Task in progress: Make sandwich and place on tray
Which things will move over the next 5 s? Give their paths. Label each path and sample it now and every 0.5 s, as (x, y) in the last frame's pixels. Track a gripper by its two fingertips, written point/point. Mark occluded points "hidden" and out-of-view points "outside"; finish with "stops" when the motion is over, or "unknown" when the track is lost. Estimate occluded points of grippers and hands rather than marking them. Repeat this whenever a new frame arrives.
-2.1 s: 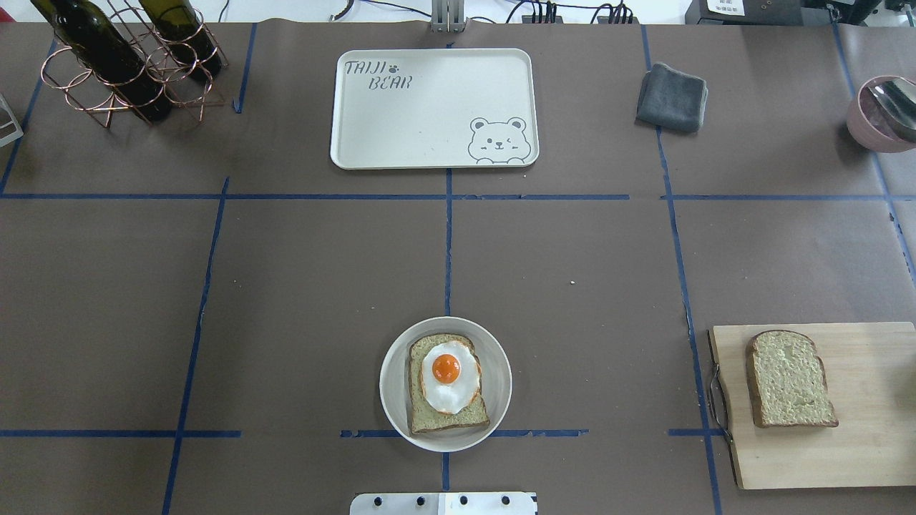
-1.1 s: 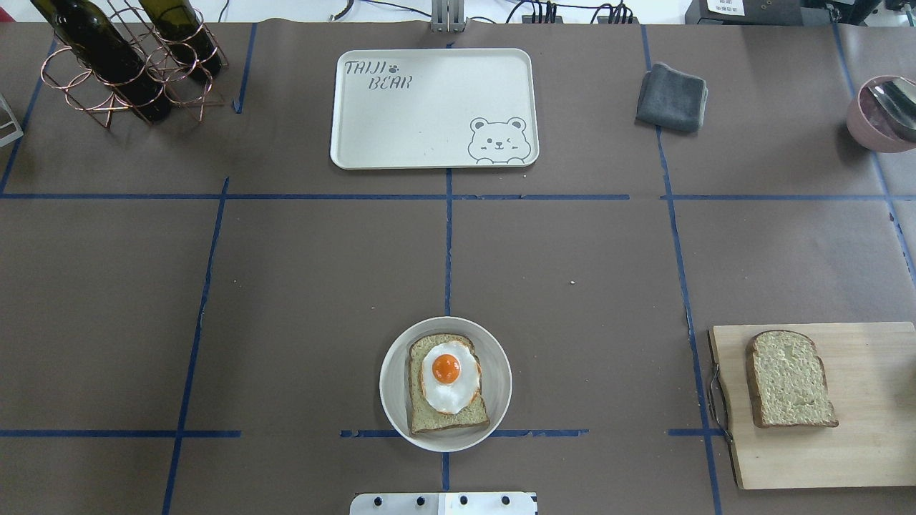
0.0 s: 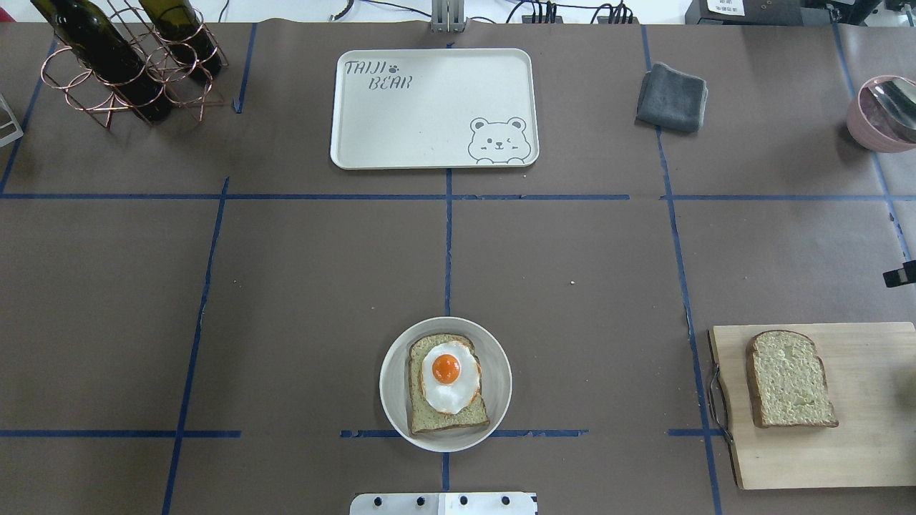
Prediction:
plain bread slice: (790, 379) (790, 379) (790, 379) (790, 379) (790, 379) (790, 379) (789, 380) (784, 384) (778, 388) (749, 385) (634, 358)
robot's right gripper: (887, 276)/outside (828, 316)/(872, 312) (798, 344)/(839, 341) (803, 366)/(836, 363) (813, 379)/(842, 375) (806, 375)/(834, 371) (805, 377)/(826, 374) (811, 378)/(815, 378) (809, 381)/(813, 380) (790, 370)/(792, 369) (688, 314)/(691, 314)

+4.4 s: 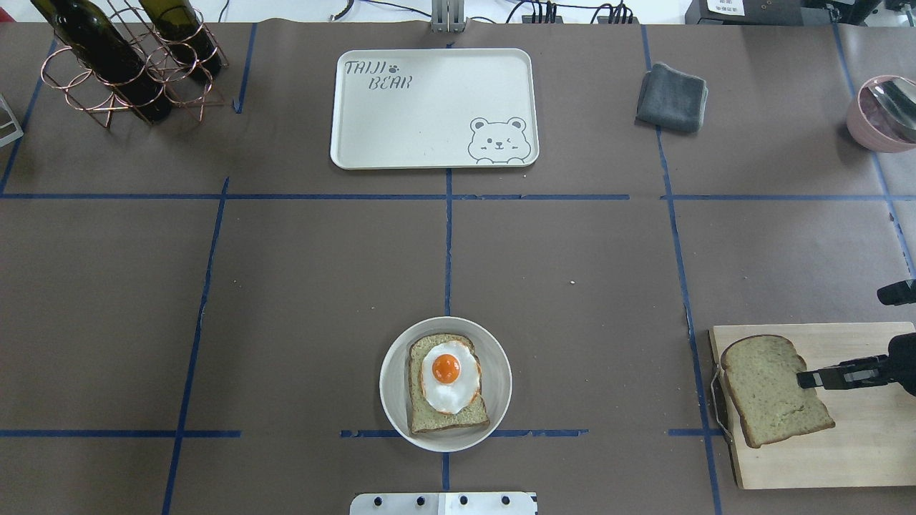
plain bread slice: (774, 391) (659, 364) (544, 337) (482, 334) (467, 351) (452, 368) (445, 377) stops
robot's left gripper: outside outside outside outside outside outside outside outside outside outside (121, 222)/(158, 241)
robot's right gripper: (799, 376)/(801, 375) (717, 328)/(719, 328) (578, 302)/(581, 302) (481, 356)/(485, 356) (468, 374)/(471, 374) (472, 372)/(477, 372) (473, 354)/(501, 355) (535, 269)/(587, 270) (665, 208)/(716, 198) (838, 195)/(887, 178) outside

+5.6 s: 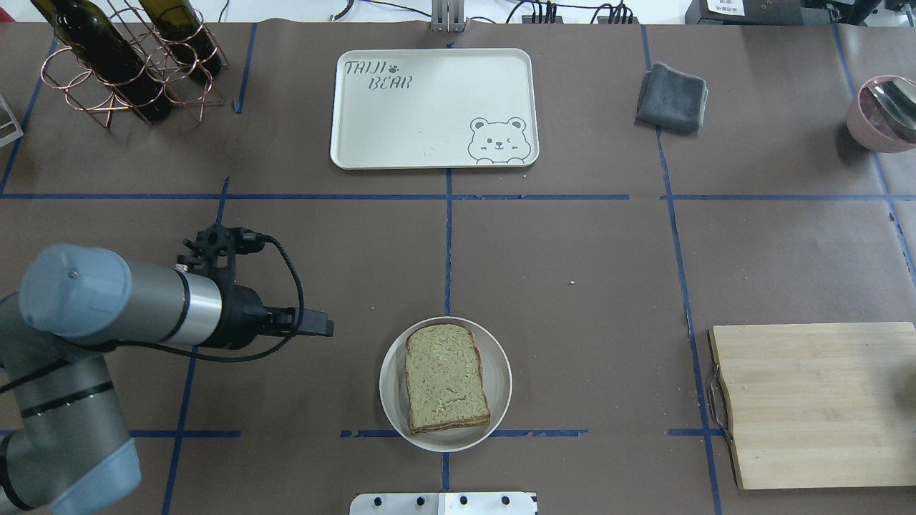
plain bread slice: (445, 378) (445, 378) (447, 377) (449, 377) (452, 376) (455, 322) (451, 235) (448, 148) (449, 94) (453, 95) (458, 99)
round white plate: (445, 383) (445, 383) (447, 383) (449, 383) (452, 383) (452, 329) (446, 239) (440, 149) (439, 94) stops
bread slice with egg topping: (447, 385) (447, 385) (448, 384) (450, 384) (454, 383) (452, 330) (444, 242) (436, 154) (435, 99) (442, 101) (443, 104)
robot's left gripper: (290, 332)/(338, 331) (349, 357)/(383, 353) (370, 375)/(392, 373) (378, 382)/(398, 380) (390, 383)/(392, 383) (386, 345)/(388, 344) (374, 229)/(376, 229) (377, 120)/(379, 120) (382, 87)/(384, 87) (386, 100)/(400, 98) (370, 89)/(414, 90)

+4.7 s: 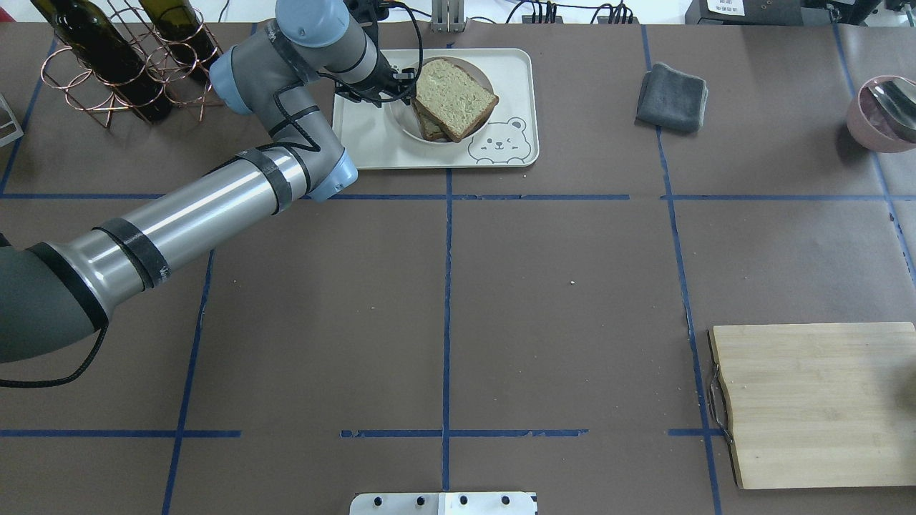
robot's left gripper: (383, 102)/(406, 100) (361, 78)/(406, 81) (278, 68)/(326, 76) (115, 109)/(162, 126) outside outside outside outside outside stops

